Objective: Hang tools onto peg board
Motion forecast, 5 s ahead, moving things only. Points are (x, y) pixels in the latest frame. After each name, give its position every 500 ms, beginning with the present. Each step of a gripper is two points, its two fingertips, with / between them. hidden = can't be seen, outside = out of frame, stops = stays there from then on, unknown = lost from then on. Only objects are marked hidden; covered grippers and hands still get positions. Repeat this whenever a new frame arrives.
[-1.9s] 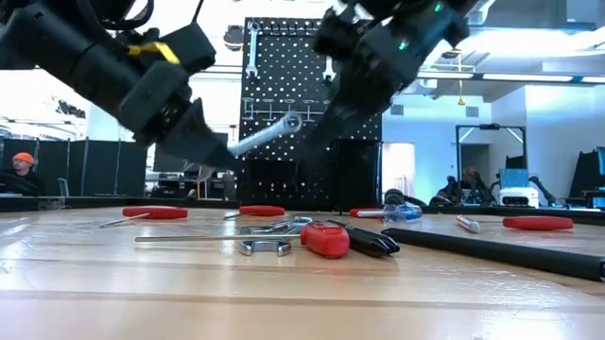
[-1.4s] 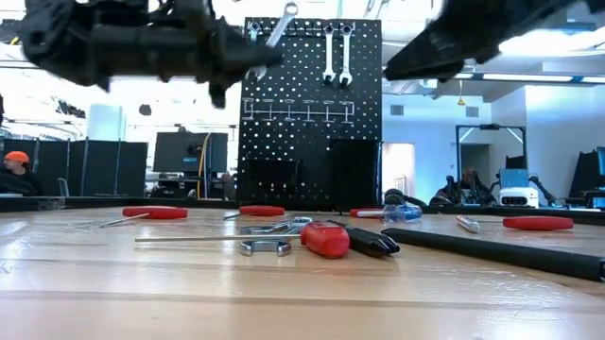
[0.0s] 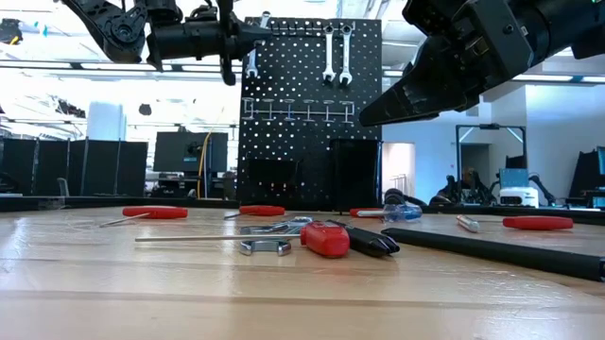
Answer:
silver combination wrench: (259, 40) (260, 45) (262, 46) (264, 40) (267, 48) (268, 49) stops
left gripper: (271, 34)/(269, 31) (271, 41)/(269, 38) (272, 42)/(270, 39) (273, 33)/(271, 30) (277, 45)/(275, 42) (275, 49)/(268, 65) (286, 39)/(282, 63) (289, 56)/(283, 78) (281, 90)/(278, 105) (246, 172)/(251, 164) (247, 180)/(252, 174)
right gripper: (362, 123)/(359, 116) (361, 122)/(359, 115) (361, 121)/(358, 114) (361, 121)/(358, 114) (361, 121)/(358, 114) (361, 121)/(358, 114) (361, 122)/(358, 115) (366, 121)/(363, 115) (360, 130)/(356, 124) (316, 174)/(311, 167) (298, 193)/(293, 187)

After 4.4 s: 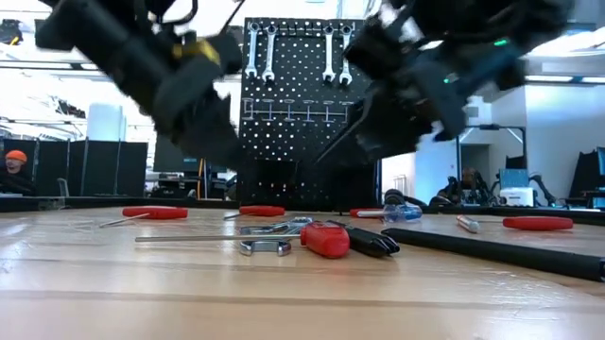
left gripper: (246, 170)/(251, 162) (247, 178)/(252, 172) (248, 187)/(253, 181) (249, 188)/(253, 183) (241, 176)/(246, 171) (236, 171)/(241, 166) (234, 182)/(239, 177) (242, 203)/(247, 198) (253, 223)/(260, 219) (246, 226)/(254, 222) (245, 227)/(252, 222)
right gripper: (320, 170)/(315, 163) (301, 189)/(296, 183) (283, 208)/(278, 203) (274, 206)/(268, 201) (286, 214)/(272, 207) (280, 223)/(266, 216) (289, 217)/(280, 211) (299, 215)/(293, 210) (301, 197)/(296, 191) (307, 189)/(303, 183) (297, 202)/(291, 196)

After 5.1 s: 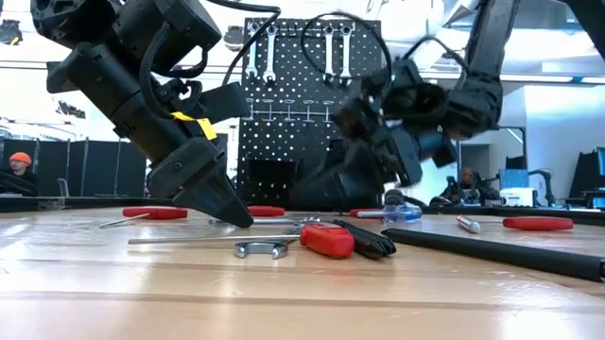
silver combination wrench: (265, 221) (265, 221) (261, 219) (257, 218) (252, 216) (241, 214) (240, 82) (239, 63) (240, 75) (244, 97) (247, 116)
left gripper: (245, 227)/(252, 222) (245, 227)/(252, 222) (249, 226)/(257, 222) (253, 226)/(261, 221) (257, 226)/(265, 221) (237, 223)/(245, 218) (248, 86)/(249, 80) (249, 62)/(248, 56) (246, 78)/(245, 73) (252, 121)/(250, 114) (251, 137)/(250, 131)
right gripper: (294, 202)/(288, 196) (309, 221)/(302, 215) (307, 221)/(300, 215) (305, 221)/(298, 215) (302, 221)/(297, 215) (327, 171)/(320, 165) (323, 103)/(325, 96) (281, 43)/(285, 56) (270, 44)/(273, 53) (266, 61)/(269, 67) (267, 74)/(269, 80)

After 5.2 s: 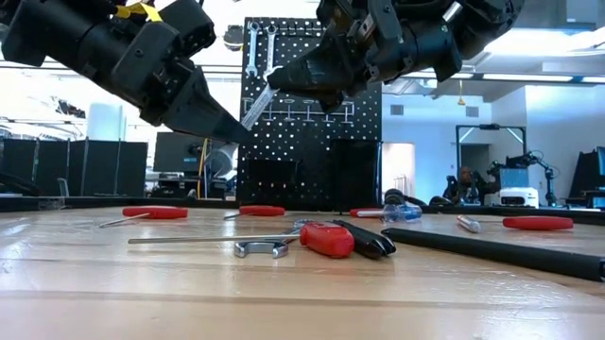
silver combination wrench: (248, 123) (302, 65) (286, 25) (277, 30) (271, 36) (276, 43) (281, 49) (284, 51) (287, 53) (284, 53) (282, 53)
silver combination wrench: (272, 242) (272, 242) (272, 242) (272, 242) (272, 242) (272, 242) (272, 242) (272, 242) (272, 242) (265, 238) (261, 236)
long red-handled screwdriver: (241, 240) (241, 240) (241, 240) (241, 240) (241, 240) (241, 240) (241, 240) (241, 240) (241, 240) (231, 238) (226, 236)
black pen: (358, 242) (358, 242) (358, 242) (358, 242) (358, 242) (358, 242) (358, 242) (358, 242) (358, 242) (341, 238) (314, 229)
left gripper: (251, 141)/(250, 135) (297, 73)/(295, 67) (302, 20)/(300, 16) (288, 23)/(287, 19) (278, 28)/(275, 27) (277, 42)/(270, 51) (271, 53)/(263, 65) (257, 59)/(252, 63) (243, 65)/(240, 60) (242, 139)/(247, 133) (250, 176)/(258, 169)
right gripper: (268, 79)/(270, 85) (335, 50)/(337, 56) (373, 64)/(371, 59) (362, 82)/(359, 76) (353, 96)/(350, 91) (353, 96)/(349, 90) (347, 106)/(343, 100) (335, 133)/(330, 127) (322, 159)/(317, 153) (286, 215)/(280, 206) (293, 192)/(285, 182)

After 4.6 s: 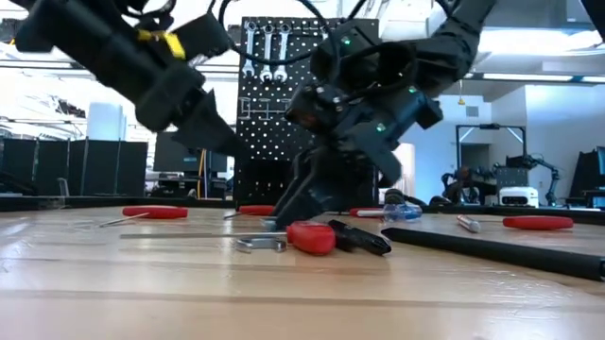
silver combination wrench: (264, 237) (261, 235) (265, 233) (265, 230) (263, 228) (260, 226) (256, 224) (252, 222) (249, 221) (246, 221) (243, 222)
long red-handled screwdriver: (229, 237) (226, 235) (234, 232) (252, 232) (263, 232) (270, 232) (280, 232) (300, 233) (307, 234) (287, 235) (272, 235)
black pen: (337, 237) (308, 227) (306, 225) (306, 223) (306, 223) (307, 223) (309, 223) (311, 222) (311, 222) stops
black pen: (360, 237) (358, 238) (358, 238) (358, 238) (355, 238) (350, 238) (351, 238) (378, 238) (383, 238) stops
left gripper: (242, 157)/(249, 151) (252, 181)/(260, 174) (278, 222)/(285, 211) (272, 201)/(288, 191) (270, 201)/(287, 193) (271, 216)/(285, 210) (271, 227)/(281, 222) (268, 222)/(275, 216) (243, 169)/(249, 164) (224, 126)/(230, 122) (214, 135)/(220, 130)
right gripper: (278, 228)/(271, 217) (297, 183)/(288, 174) (355, 165)/(343, 157) (374, 163)/(359, 153) (388, 163)/(371, 153) (400, 165)/(380, 156) (398, 164)/(378, 155) (341, 148)/(332, 141) (279, 183)/(273, 176) (237, 217)/(230, 211) (233, 225)/(226, 220)

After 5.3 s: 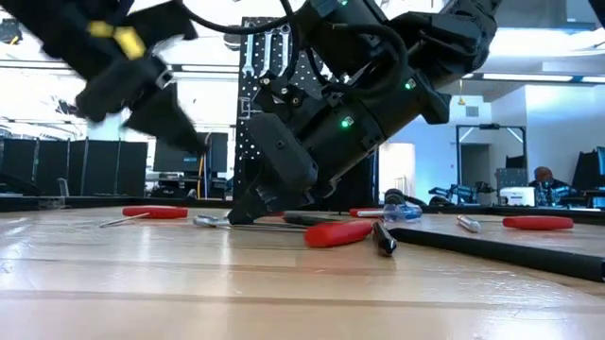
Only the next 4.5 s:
left gripper: (200, 154)/(208, 148) (208, 191)/(217, 181) (211, 213)/(223, 201) (196, 195)/(216, 187) (183, 233)/(213, 218) (184, 233)/(212, 220) (184, 233)/(210, 222) (197, 231)/(216, 221) (223, 233)/(239, 224) (210, 229)/(221, 221)
right gripper: (235, 225)/(228, 219) (240, 224)/(233, 218) (244, 222)/(237, 216) (244, 220)/(237, 213) (244, 220)/(237, 214) (245, 221)/(238, 214) (245, 221)/(238, 214) (244, 220)/(237, 214) (245, 221)/(238, 215) (247, 189)/(240, 181)

